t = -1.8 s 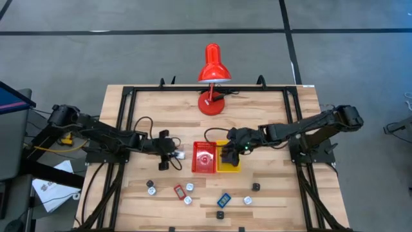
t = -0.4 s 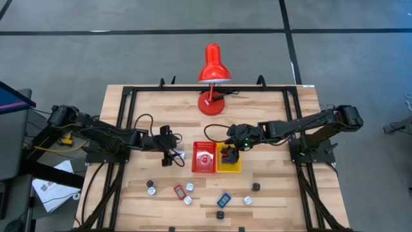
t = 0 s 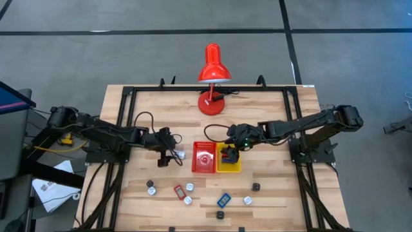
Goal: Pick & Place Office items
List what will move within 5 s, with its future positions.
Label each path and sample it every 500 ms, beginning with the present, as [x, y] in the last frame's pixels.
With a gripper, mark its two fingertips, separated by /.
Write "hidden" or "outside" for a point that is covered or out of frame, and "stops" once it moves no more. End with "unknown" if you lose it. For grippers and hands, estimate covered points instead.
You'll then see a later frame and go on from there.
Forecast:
white rectangular eraser: [179, 155] [179, 155] [179, 155] [178, 154] [177, 152] [186, 151] [200, 156] [204, 159] [205, 159] [209, 159] [217, 160]
robot's left gripper: [177, 144]/[176, 157] [176, 148]/[175, 160] [176, 148]/[175, 160] [177, 150]/[176, 158] [177, 150]/[176, 156] [185, 146]/[184, 152] [202, 151]/[199, 158] [204, 154]/[202, 161] [204, 154]/[202, 161] [200, 151]/[197, 161] [187, 143]/[184, 156]
robot's right gripper: [221, 152]/[224, 143] [221, 152]/[224, 143] [221, 152]/[224, 143] [221, 152]/[224, 143] [219, 151]/[223, 143] [215, 149]/[218, 143] [210, 148]/[214, 144] [203, 160]/[205, 156] [204, 160]/[205, 159] [205, 161]/[206, 160] [223, 158]/[223, 156]

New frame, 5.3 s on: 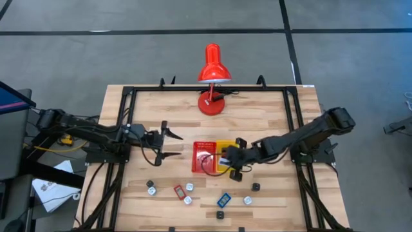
robot's right gripper: [226, 163]/[226, 161] [229, 164]/[229, 162] [229, 164]/[229, 162] [228, 166]/[228, 164] [228, 167]/[228, 164] [228, 167]/[228, 164] [226, 167]/[226, 164] [227, 167]/[227, 164] [226, 169]/[226, 166] [225, 170]/[225, 167] [229, 173]/[229, 169]

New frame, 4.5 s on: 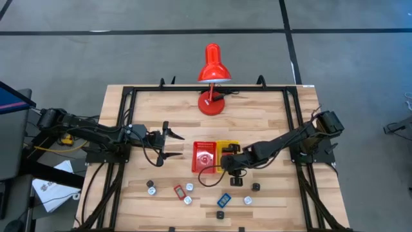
robot's left gripper: [185, 140]/[183, 153] [185, 140]/[183, 153] [185, 140]/[183, 153] [185, 140]/[183, 153] [185, 140]/[183, 153] [173, 155]/[171, 167] [151, 170]/[153, 181] [142, 175]/[144, 185] [148, 177]/[145, 188] [159, 176]/[154, 187] [156, 177]/[153, 188]
robot's right gripper: [225, 170]/[225, 167] [229, 173]/[229, 169] [225, 189]/[225, 177] [229, 202]/[227, 188] [243, 200]/[244, 187] [238, 192]/[241, 180] [233, 184]/[236, 172] stops

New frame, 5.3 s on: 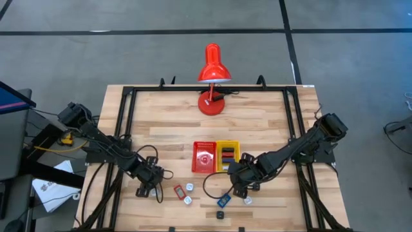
black die: hidden hidden hidden [183, 159] [200, 151] hidden hidden hidden [198, 153] stops
robot's left gripper: [156, 178]/[153, 186] [155, 179]/[154, 185] [162, 172]/[161, 177] [190, 156]/[189, 162] [204, 147]/[203, 153] [204, 149]/[203, 155] [203, 150]/[203, 156] [203, 149]/[202, 156] [199, 146]/[198, 154] [179, 160]/[176, 172] [162, 172]/[160, 186]

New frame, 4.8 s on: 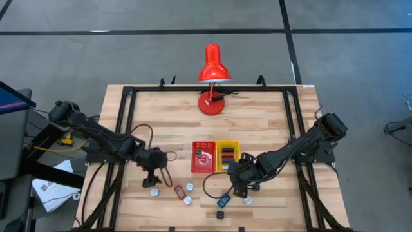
white die: [154, 192] hidden hidden hidden hidden hidden hidden [187, 159] [205, 151] hidden hidden
robot's left gripper: [163, 168]/[161, 182] [160, 179]/[157, 192] [156, 182]/[153, 196] [152, 185]/[147, 198] [152, 187]/[148, 198] [153, 187]/[151, 194] [160, 180]/[159, 186] [189, 156]/[188, 162] [206, 148]/[205, 154] stops

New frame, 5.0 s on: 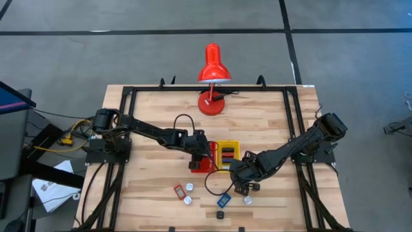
black die: [256, 187] [256, 187] [256, 187] hidden hidden hidden [256, 187] [256, 187] [256, 187] [255, 182] [232, 169]
robot's left gripper: [207, 150]/[206, 156] [207, 150]/[206, 157] [207, 149]/[206, 157] [202, 143]/[201, 155] [202, 140]/[201, 153] [204, 138]/[203, 151] [205, 138]/[204, 151] [205, 137]/[204, 151] [205, 137]/[204, 150] [205, 137]/[204, 150] [205, 145]/[202, 159]
robot's right gripper: [237, 181]/[240, 170] [237, 181]/[240, 170] [237, 181]/[240, 170] [251, 186]/[254, 174] [266, 197]/[271, 186] [262, 194]/[266, 183] [259, 194]/[262, 182] [255, 194]/[258, 181] [254, 192]/[257, 183] [252, 185]/[254, 180] [231, 174]/[232, 169]

